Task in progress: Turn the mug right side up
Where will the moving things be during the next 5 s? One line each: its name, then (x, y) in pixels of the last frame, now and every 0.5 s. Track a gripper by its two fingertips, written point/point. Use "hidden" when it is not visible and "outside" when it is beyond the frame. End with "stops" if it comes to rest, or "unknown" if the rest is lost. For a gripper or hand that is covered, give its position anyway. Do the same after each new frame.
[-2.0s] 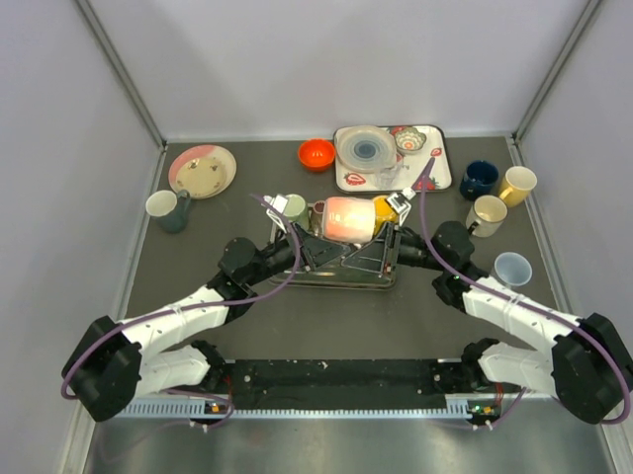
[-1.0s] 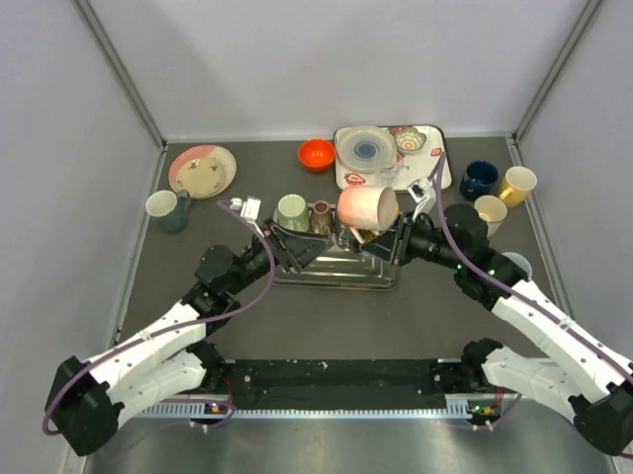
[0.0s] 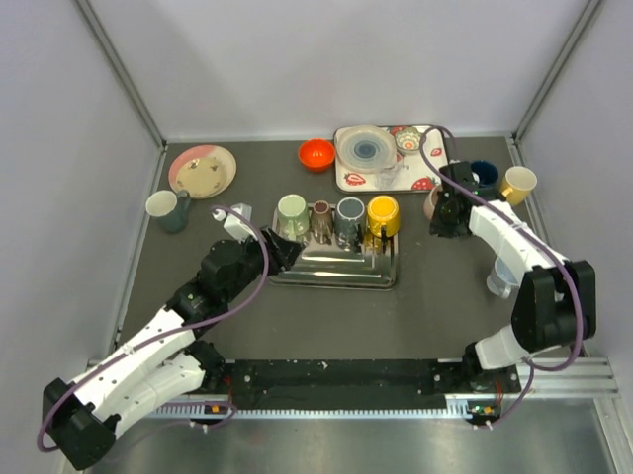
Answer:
left gripper: (297, 255)/(303, 244) (299, 261)/(306, 249) (301, 262)/(308, 252) (307, 262)/(317, 250) (348, 259)/(361, 251) (345, 247)/(361, 243) (343, 242)/(358, 241) (345, 241)/(354, 240) stops
right gripper: (434, 231)/(440, 231) (440, 228)/(446, 228) (438, 227)/(448, 229) (429, 205)/(447, 214) (413, 242)/(424, 252) (415, 251)/(426, 264) (414, 252)/(425, 265) (412, 254)/(424, 267) (411, 255)/(424, 269) (408, 257)/(422, 271) (392, 264)/(409, 276)

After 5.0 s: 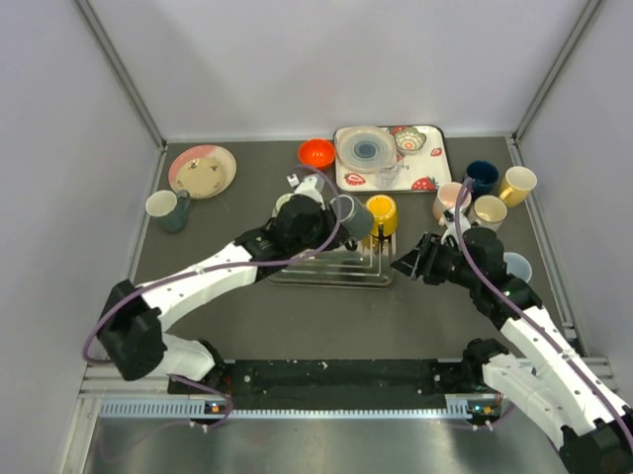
dark grey mug: (353, 216) (350, 209) (355, 209) (359, 210) (357, 207) (354, 205) (350, 210) (381, 212) (453, 235) (507, 233) (542, 219)
left gripper: (346, 242)/(349, 238) (349, 233)/(349, 229) (353, 233)/(353, 229) (355, 235)/(354, 231) (355, 233)/(354, 230) (353, 233)/(352, 229) (354, 244)/(351, 239) (336, 244)/(333, 239) (317, 252)/(318, 245) (308, 256)/(312, 248) (309, 258)/(313, 251)
right gripper: (391, 265)/(408, 276) (373, 261)/(384, 267) (362, 253)/(371, 254) (355, 247)/(362, 244) (351, 240)/(356, 237) (351, 236)/(354, 233) (353, 237)/(357, 234) (381, 238)/(384, 235) (449, 260)/(452, 258) (497, 255)/(501, 253) (524, 240)/(529, 241)

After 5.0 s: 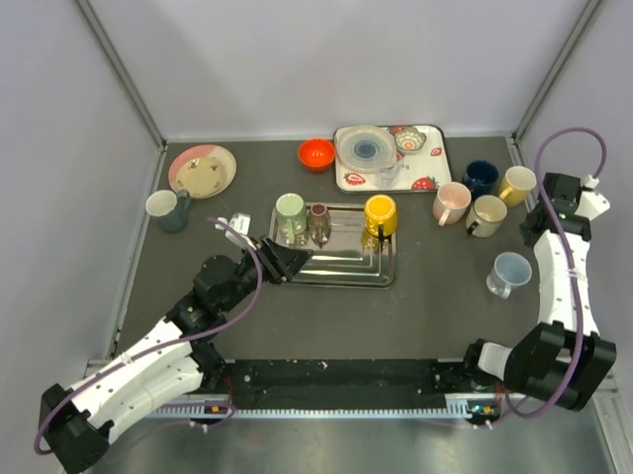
dark grey mug: (543, 219) (539, 223) (533, 227) (530, 230) hidden hidden (533, 233) stops
left gripper: (309, 258)/(313, 251) (306, 259)/(310, 251) (307, 260)/(311, 253) (308, 263)/(313, 256) (312, 265)/(320, 255) (322, 266)/(334, 251) (365, 252)/(378, 243) (371, 240)/(387, 236) (374, 238)/(384, 236) (375, 236)/(380, 234) (368, 237)/(374, 235)
right gripper: (524, 240)/(529, 241) (520, 240)/(525, 242) (515, 241)/(520, 243) (511, 243)/(519, 247) (494, 228)/(504, 235) (460, 198)/(473, 209) (424, 230)/(433, 248) (419, 240)/(433, 263) (414, 243)/(431, 266) (412, 249)/(430, 273) (411, 250)/(430, 273)

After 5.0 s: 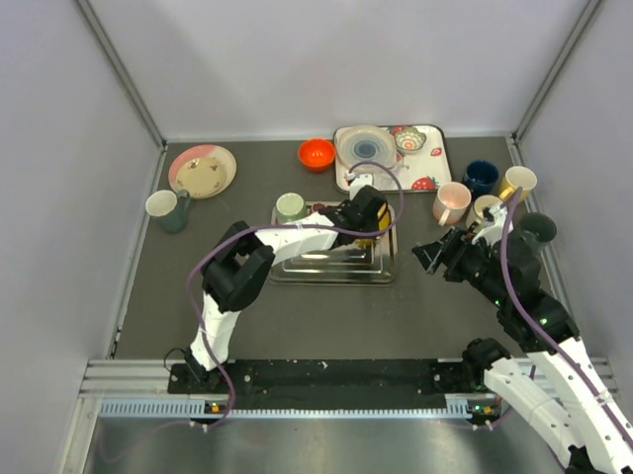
yellow mug with black handle: (375, 216) (356, 212) (358, 206) (360, 201) (363, 206) (360, 201) (357, 198) (351, 200) (382, 211) (415, 227) (441, 241)
left gripper: (369, 237)/(375, 235) (353, 239)/(357, 236) (354, 232)/(356, 229) (355, 225)/(355, 221) (357, 232)/(356, 229) (355, 227)/(355, 224) (353, 225)/(353, 222) (352, 234)/(351, 230) (342, 240)/(341, 235) (325, 252)/(327, 245) (306, 264)/(313, 255)
right gripper: (411, 250)/(430, 273) (407, 252)/(425, 274) (386, 251)/(400, 264) (364, 250)/(375, 255) (353, 240)/(360, 239) (351, 234)/(357, 231) (349, 233)/(354, 230) (352, 235)/(356, 232) (380, 240)/(384, 237) (412, 252)/(417, 250) (438, 264)/(444, 264)

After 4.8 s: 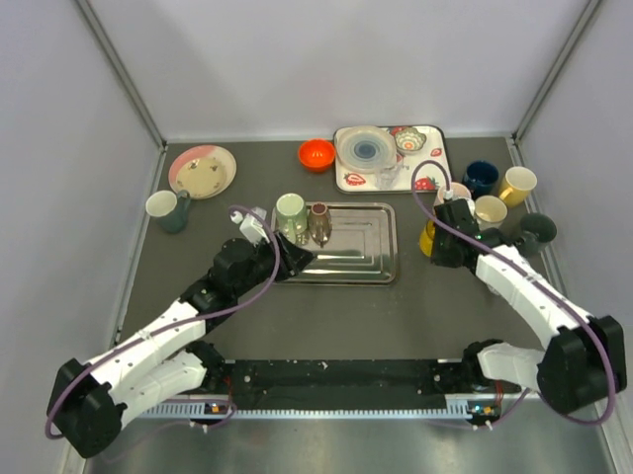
small brown striped mug: (318, 218) (318, 218) (318, 218) (318, 218) hidden hidden hidden hidden (326, 204) (329, 212) (333, 216)
left gripper: (309, 263)/(315, 255) (301, 266)/(308, 256) (298, 265)/(306, 252) (309, 252)/(321, 243) (315, 243)/(330, 239) (316, 240)/(327, 238) (317, 238)/(324, 237) (319, 237)/(325, 235) (324, 229)/(327, 226) (331, 233)/(332, 229) (337, 237)/(337, 233)
right gripper: (436, 264)/(442, 264) (441, 264)/(447, 264) (428, 258)/(440, 264) (402, 259)/(417, 271) (390, 263)/(406, 276) (389, 265)/(405, 278) (389, 266)/(405, 279) (391, 265)/(407, 279) (388, 260)/(407, 277) (370, 253)/(384, 262) (354, 250)/(363, 251)

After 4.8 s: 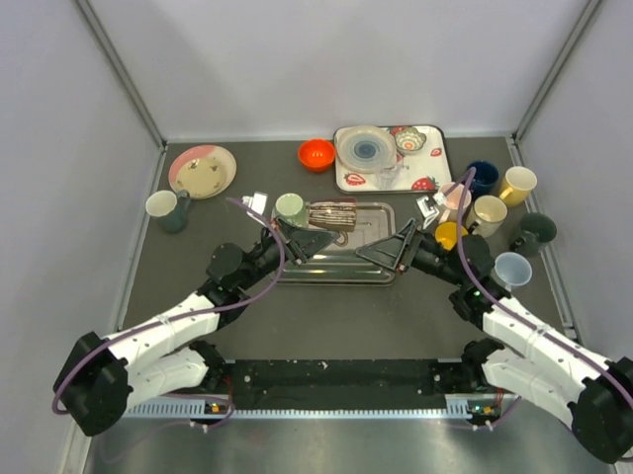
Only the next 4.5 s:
small brown striped mug: (332, 216) (333, 217) (335, 217) (335, 217) (338, 218) (367, 215) (404, 210) (414, 210) stops
left gripper: (337, 237)/(337, 233) (338, 238)/(337, 234) (338, 239)/(337, 235) (338, 239)/(337, 235) (336, 240)/(334, 235) (321, 244)/(322, 238) (300, 251)/(305, 243) (291, 260)/(297, 250) (287, 265)/(294, 254) (284, 266)/(292, 252)
right gripper: (355, 251)/(365, 253) (351, 247)/(359, 248) (346, 243)/(353, 242) (342, 241)/(348, 238) (345, 241)/(349, 238) (371, 239)/(375, 236) (403, 232)/(408, 230) (410, 226)/(415, 226) (411, 223)/(419, 224) (407, 213)/(420, 217)

